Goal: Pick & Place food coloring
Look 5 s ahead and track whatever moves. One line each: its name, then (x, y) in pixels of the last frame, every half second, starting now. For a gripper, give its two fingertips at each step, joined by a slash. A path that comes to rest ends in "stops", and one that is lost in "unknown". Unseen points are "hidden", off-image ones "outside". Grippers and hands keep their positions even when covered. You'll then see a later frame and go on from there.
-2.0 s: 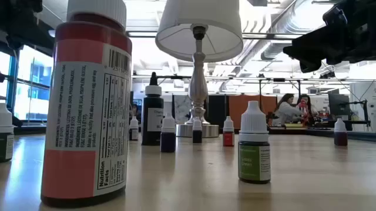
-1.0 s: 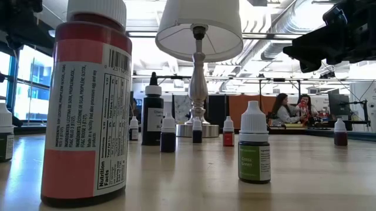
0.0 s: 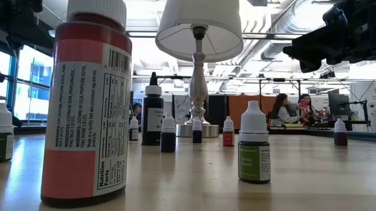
robot's left gripper: (54, 48)/(54, 47) (54, 48)/(54, 47) (54, 48)/(54, 47) (54, 48)/(54, 47) (54, 48)/(54, 47) (54, 48)/(54, 47) (53, 49)/(53, 48) (54, 50)/(54, 50) (67, 50)/(67, 50) (67, 56)/(67, 56) (97, 23)/(97, 22)
robot's right gripper: (291, 44)/(283, 50) (291, 44)/(283, 50) (291, 44)/(283, 50) (291, 44)/(283, 50) (291, 44)/(283, 50) (291, 44)/(283, 50) (291, 45)/(283, 49) (291, 45)/(283, 48) (302, 22)/(290, 26) (286, 22)/(282, 26) (288, 13)/(284, 16)

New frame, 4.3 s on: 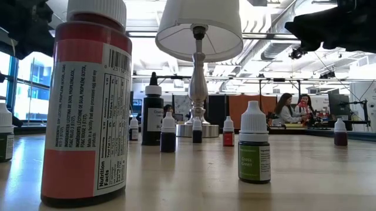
robot's left gripper: (67, 56)/(67, 56) (83, 26)/(83, 26) (103, 43)/(101, 38) (114, 32)/(110, 26) (78, 11)/(70, 3) (85, 50)/(81, 45) (80, 73)/(76, 69) (82, 65)/(79, 61) (83, 70)/(80, 67) (80, 78)/(77, 75) (79, 81)/(76, 78)
robot's right gripper: (292, 21)/(285, 25) (285, 17)/(282, 20) (290, 14)/(283, 19) (281, 10)/(276, 15) (283, 4)/(277, 10) stops

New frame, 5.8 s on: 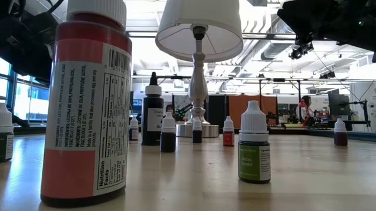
blue food coloring bottle: hidden hidden (24, 22) (2, 28) hidden hidden hidden (21, 101) hidden hidden hidden
pink plastic container: hidden hidden hidden hidden hidden (1, 108) (9, 114) (21, 120) (35, 121) stops
robot's left gripper: (78, 87)/(77, 86) (86, 32)/(85, 32) outside outside outside outside (24, 64)/(23, 64) (41, 66)/(40, 66) (71, 79)/(72, 79) (77, 89)/(80, 89) (83, 42)/(85, 41)
robot's right gripper: (282, 5)/(277, 10) (282, 5)/(277, 10) (283, 4)/(277, 10) (282, 5)/(277, 12) (282, 6)/(276, 13) (282, 7)/(276, 14) (282, 7)/(276, 14) (283, 3)/(278, 9) outside outside outside

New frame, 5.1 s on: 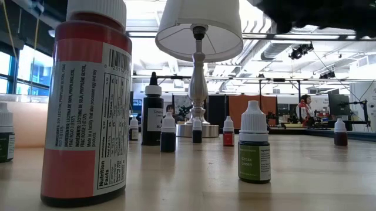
robot's left gripper: (86, 28)/(88, 26) (90, 2)/outside (90, 2)/outside (90, 2)/outside (90, 2)/outside (90, 2)/outside (90, 2)/outside outside outside stops
robot's right gripper: (258, 0)/(253, 6) (186, 44)/(185, 49) (152, 63)/(153, 69) (150, 70)/(153, 76) (150, 77)/(152, 83) (150, 79)/(152, 82) (141, 50)/(142, 52) (76, 21)/(78, 22) (43, 60)/(45, 61) (52, 73)/(55, 73) (55, 81)/(60, 82)

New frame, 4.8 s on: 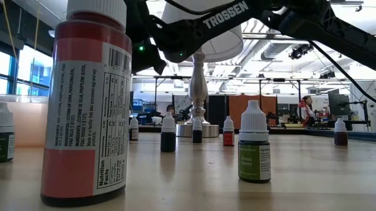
small dark dropper bottle: hidden hidden hidden hidden hidden hidden hidden hidden hidden (262, 43) (184, 59)
robot's left gripper: outside outside outside outside (79, 18)/(81, 15) (84, 23)/(86, 18) (86, 20)/(89, 15) (86, 19)/(89, 15) (86, 19)/(89, 15) (88, 17)/(90, 13) (89, 13)/(92, 10)
robot's right gripper: (54, 82)/(59, 83) (53, 81)/(61, 82) (35, 45)/(48, 46) outside outside outside outside/(362, 53) outside/(361, 77) (340, 72)/(337, 74) outside/(235, 0) (107, 4)/(109, 5)

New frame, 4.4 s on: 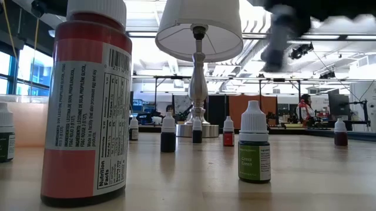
small dark dropper bottle: (278, 40) (200, 56) (121, 72) (43, 88) hidden hidden hidden hidden hidden hidden hidden
robot's left gripper: (87, 18)/(90, 14) (88, 16)/(91, 12) (90, 6)/(93, 3) (90, 9)/(93, 6) (89, 11)/(92, 8) (89, 12)/(92, 9) (89, 12)/(92, 9) (88, 14)/(91, 11) (87, 16)/(90, 13) stops
robot's right gripper: (261, 1)/(260, 3) outside (29, 19)/(33, 20) (30, 61)/(33, 61) (30, 78)/(33, 78) (50, 82)/(53, 82) (47, 75)/(57, 74) (84, 3)/(89, 5) outside outside (235, 5)/(224, 12)

